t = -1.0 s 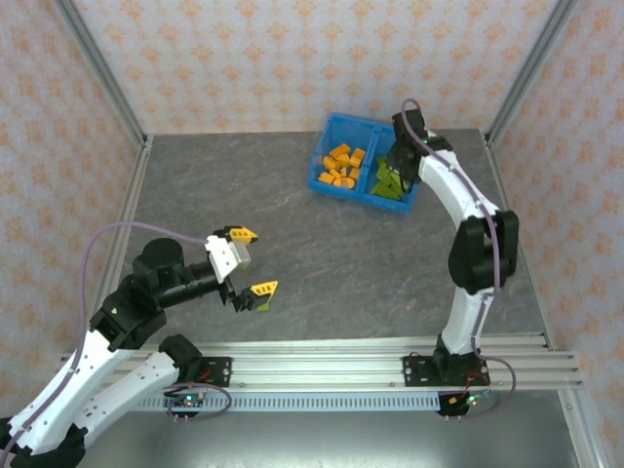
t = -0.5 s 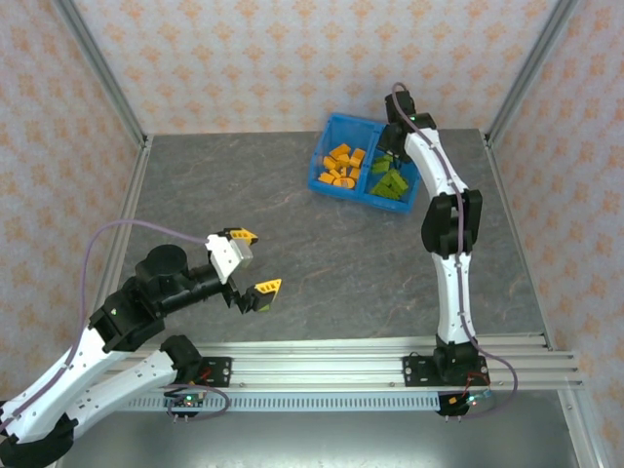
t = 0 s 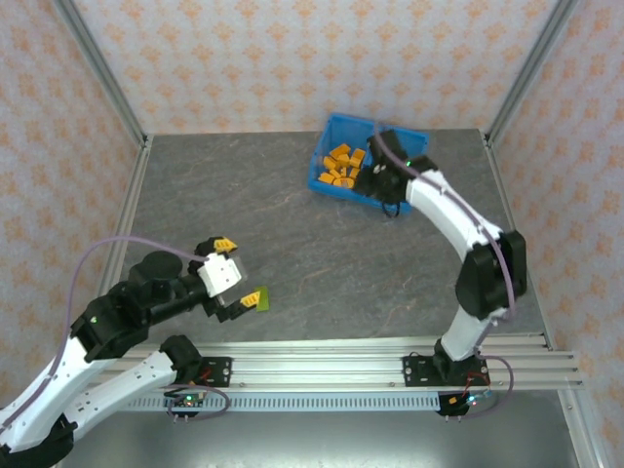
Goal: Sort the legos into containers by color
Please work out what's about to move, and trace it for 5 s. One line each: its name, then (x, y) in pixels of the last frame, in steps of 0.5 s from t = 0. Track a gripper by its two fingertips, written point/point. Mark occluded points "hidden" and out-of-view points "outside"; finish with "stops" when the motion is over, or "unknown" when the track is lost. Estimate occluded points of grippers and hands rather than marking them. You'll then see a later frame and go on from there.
green lego brick: (262, 298) (262, 298) (267, 294) (279, 283) hidden (391, 158) stops
robot's left gripper: (239, 249)/(259, 290) (210, 271)/(223, 314) (202, 276)/(218, 318) (208, 277)/(223, 318) (245, 249)/(264, 291) (284, 217)/(308, 253) (275, 213)/(307, 237) (229, 207)/(267, 212) (167, 237)/(204, 229) (168, 229)/(203, 220) (188, 219)/(222, 216)
robot's right gripper: (362, 187)/(378, 193) (255, 287)/(283, 282) (257, 302)/(278, 294) (271, 293)/(282, 290) (322, 208)/(333, 211) (392, 159)/(401, 164) (389, 145)/(405, 153) (408, 171)/(436, 184) (443, 236)/(477, 250) (434, 217)/(466, 230) (432, 215)/(464, 227)

